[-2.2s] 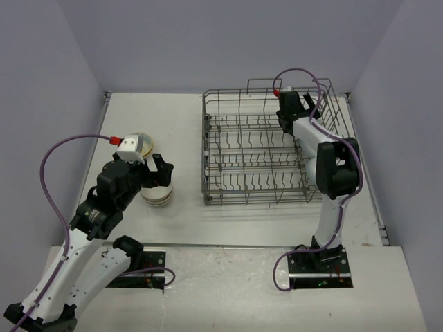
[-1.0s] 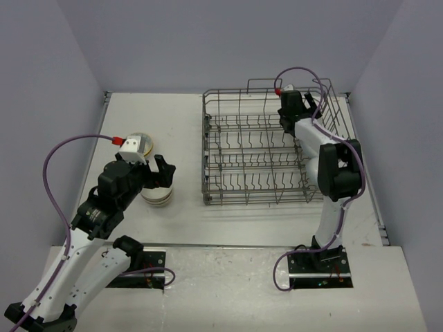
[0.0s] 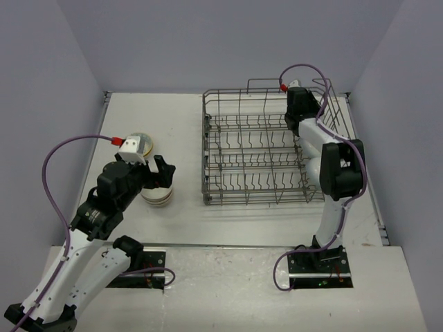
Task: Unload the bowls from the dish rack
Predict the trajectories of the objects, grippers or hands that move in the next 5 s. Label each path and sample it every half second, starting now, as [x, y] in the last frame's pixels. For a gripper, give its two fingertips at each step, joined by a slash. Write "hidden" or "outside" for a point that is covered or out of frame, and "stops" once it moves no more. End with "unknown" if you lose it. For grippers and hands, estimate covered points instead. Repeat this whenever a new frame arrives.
white bowl: hidden hidden hidden hidden hidden [301, 103] [262, 119] [255, 123] [229, 121] [168, 110] [179, 138]
robot's left gripper: [149, 164]/[174, 166] [149, 164]/[174, 166] [149, 164]/[174, 166] [149, 164]/[174, 167] [148, 164]/[173, 166] [167, 146]/[190, 149] [234, 105]/[258, 113] [238, 122]/[241, 123] [211, 116]/[213, 116] [158, 121]/[160, 121] [169, 146]/[171, 146]
robot's right gripper: [315, 115]/[323, 110] [321, 113]/[324, 111] [323, 110]/[325, 109] [323, 104]/[324, 104] [325, 94]/[326, 93] [308, 94]/[309, 94] [271, 116]/[272, 116] [267, 123]/[269, 123] [259, 121]/[285, 119] [275, 130]/[302, 128] [277, 136]/[304, 132]

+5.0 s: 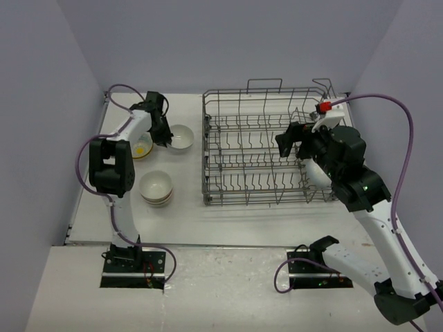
white bowl: hidden hidden hidden hidden [314, 146] [314, 146] [314, 146] [315, 144] [318, 140] stops
robot's left gripper: [168, 146]/[170, 145] [169, 152]/[175, 150] [160, 142]/[181, 135] [135, 146]/[162, 143] [147, 162]/[172, 164] [155, 161]/[178, 165] stops
robot's right gripper: [277, 136]/[304, 132] [275, 138]/[302, 134] [278, 137]/[306, 136] [296, 134]/[320, 128] [296, 146]/[316, 137] [305, 146]/[324, 137] [308, 145]/[324, 137] [313, 142]/[324, 136] [322, 137]/[327, 134] [326, 134]/[328, 132] [327, 130]/[329, 129]

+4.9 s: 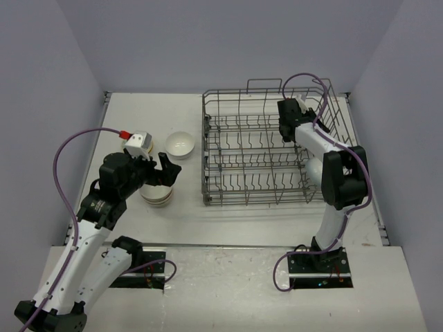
white bowl: [318, 139] [319, 126] [282, 127] [250, 136] [242, 141] [191, 119] [177, 126] [179, 134] [180, 141] stops
robot's left gripper: [157, 162]/[180, 167] [154, 161]/[178, 165] [167, 143]/[188, 149] [217, 124]/[239, 132] [230, 135]/[232, 136] [166, 118]/[167, 118] [165, 134]/[166, 133] [168, 141]/[170, 141] [168, 145]/[173, 144] [163, 142]/[172, 140] [166, 148]/[167, 148]
robot's right gripper: [327, 131]/[329, 130] [329, 121]/[331, 120] [306, 111]/[309, 110] [258, 135]/[260, 134] [258, 139]/[260, 139] [257, 134]/[284, 133] [277, 143]/[305, 142] [279, 150]/[306, 149] [279, 152]/[306, 151] [274, 155]/[301, 153] [272, 155]/[299, 153]

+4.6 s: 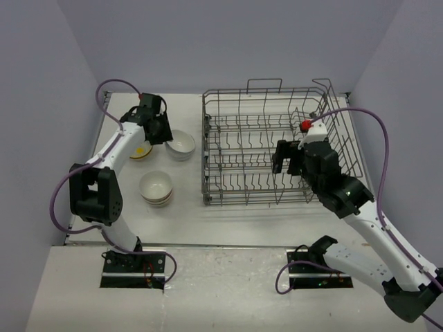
white bowl: hidden hidden hidden hidden hidden [320, 172] [322, 171] [324, 170] [327, 169] [328, 167] [328, 165]
robot's left gripper: [163, 142]/[171, 140] [166, 148]/[168, 148] [169, 146]/[169, 146] [160, 152]/[176, 148] [129, 137]/[156, 131] [137, 164]/[163, 161] [140, 161]/[165, 160] [141, 161]/[166, 160] stops
robot's right gripper: [274, 155]/[301, 153] [272, 155]/[299, 153] [274, 155]/[300, 153] [278, 155]/[305, 154] [304, 165]/[329, 161] [304, 171]/[326, 164] [310, 170]/[332, 162] [312, 169]/[334, 162] [314, 165]/[337, 158] [319, 162]/[341, 156] [332, 161]/[342, 159]

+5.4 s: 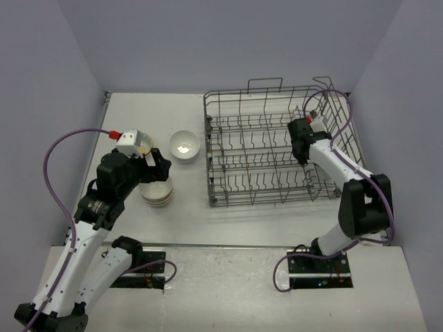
white bowl: [328, 165] [327, 163] hidden [261, 139] [253, 146] [242, 145] [172, 118] [182, 132] [183, 139] [183, 143] [180, 144]
robot's left gripper: [145, 161]/[169, 162] [145, 161]/[170, 162] [146, 161]/[171, 162] [211, 135]/[230, 145] [225, 137]/[239, 140] [225, 139]/[226, 139] [156, 121]/[157, 121] [168, 137]/[169, 137] [170, 143]/[171, 143] [169, 147]/[175, 146] [163, 145]/[174, 143]
robot's right gripper: [339, 161]/[342, 160] [341, 160]/[342, 160] [340, 134]/[341, 134] [280, 136]/[282, 136] [267, 143]/[268, 143] [254, 143]/[276, 141] [288, 141]/[317, 143] [288, 153]/[316, 152] [286, 153]/[314, 151] stops

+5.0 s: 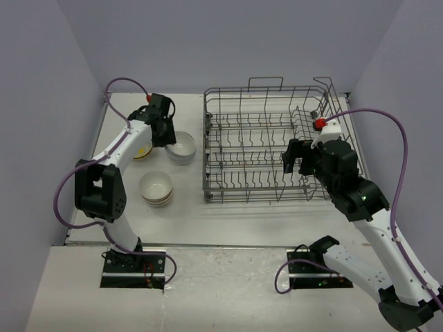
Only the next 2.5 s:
robot's left gripper: [164, 145]/[172, 144] [166, 150]/[166, 150] [162, 150]/[168, 149] [146, 143]/[170, 138] [96, 157]/[124, 145] [93, 177]/[120, 163]
robot's right gripper: [284, 154]/[311, 151] [283, 154]/[311, 151] [283, 153]/[311, 150] [283, 153]/[310, 151] [306, 158]/[335, 159] [316, 171]/[344, 172]

